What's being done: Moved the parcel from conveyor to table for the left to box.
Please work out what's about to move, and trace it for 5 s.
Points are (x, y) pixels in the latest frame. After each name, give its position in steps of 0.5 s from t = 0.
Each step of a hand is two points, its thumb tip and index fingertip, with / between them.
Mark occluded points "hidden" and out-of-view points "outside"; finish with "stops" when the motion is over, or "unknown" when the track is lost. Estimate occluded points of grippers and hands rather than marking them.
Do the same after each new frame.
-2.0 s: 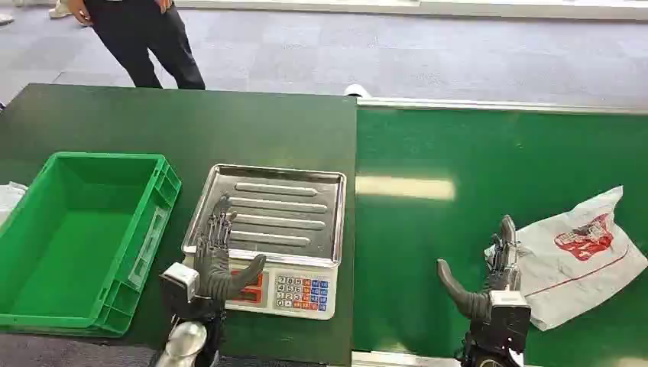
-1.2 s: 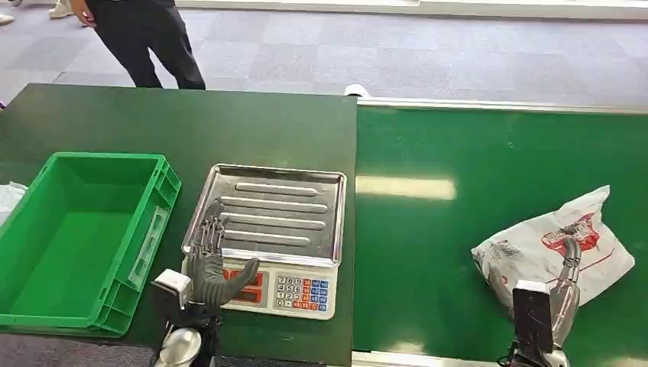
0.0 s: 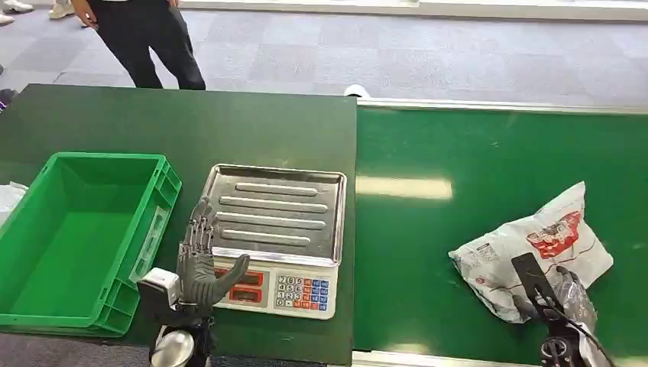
white plastic parcel with red print: (533, 254) (522, 245) (511, 240) (529, 215) (547, 190) (487, 183) (407, 180) (352, 186) (330, 187) (314, 202) (315, 204)
left robot hand: (246, 255)/(206, 198) (243, 251)/(202, 198) (242, 251)/(200, 198) (242, 255)/(199, 201) (241, 258)/(198, 204) (246, 254)/(205, 198) (253, 248)/(214, 191) (266, 245)/(228, 188) (266, 243)/(230, 186) (269, 240)/(233, 183) (269, 238)/(233, 183)
right robot hand: (516, 299)/(560, 268) (513, 284)/(536, 248) (514, 270)/(528, 243) (533, 242)/(557, 222) (551, 213)/(587, 200) (493, 203)/(519, 186) (415, 198)/(425, 173) (349, 203)/(349, 179) (332, 210)/(325, 186) (320, 215)/(316, 194) (319, 220)/(309, 192)

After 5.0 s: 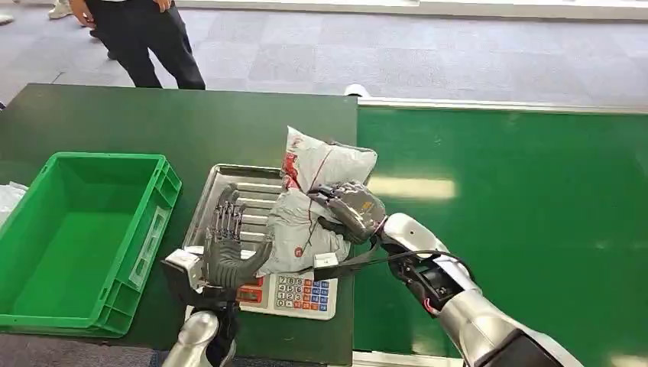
white plastic parcel with red print: (315, 204) (316, 204) (317, 204) (317, 204) (317, 204) (316, 204) (306, 199) (300, 196) (292, 190) (281, 179) (235, 165)
white plastic parcel with red print: hidden hidden hidden (646, 232) (645, 233) (642, 236) (639, 240) (636, 244) (633, 246) (631, 248) (628, 251)
left robot hand: (269, 238)/(233, 183) (269, 237)/(232, 183) (268, 237)/(229, 184) (262, 233)/(218, 172) (266, 223)/(216, 151) (285, 227)/(291, 167) (282, 211)/(279, 165) (277, 206)/(277, 180) (270, 203)/(267, 176) (255, 195)/(250, 159) (208, 195)/(196, 155)
right robot hand: (319, 220)/(309, 192) (319, 224)/(314, 168) (355, 214)/(390, 142) (408, 223)/(472, 162) (424, 230)/(493, 175) (412, 235)/(470, 181) (413, 242)/(468, 191) (418, 246)/(474, 197) (420, 248)/(477, 201) (423, 246)/(481, 202) (427, 245)/(488, 203)

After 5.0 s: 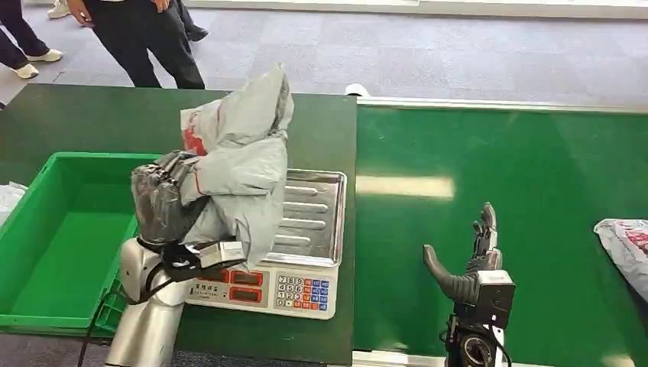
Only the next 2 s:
white plastic parcel with red print: (235, 165) (142, 162) (107, 177) (106, 195) (105, 213)
white plastic parcel with red print: (628, 251) (625, 254) (622, 259) (619, 263) (617, 267)
left robot hand: (208, 195)/(196, 155) (124, 188)/(100, 159) (91, 198)/(56, 177) (91, 213)/(42, 183) (90, 229)/(27, 189)

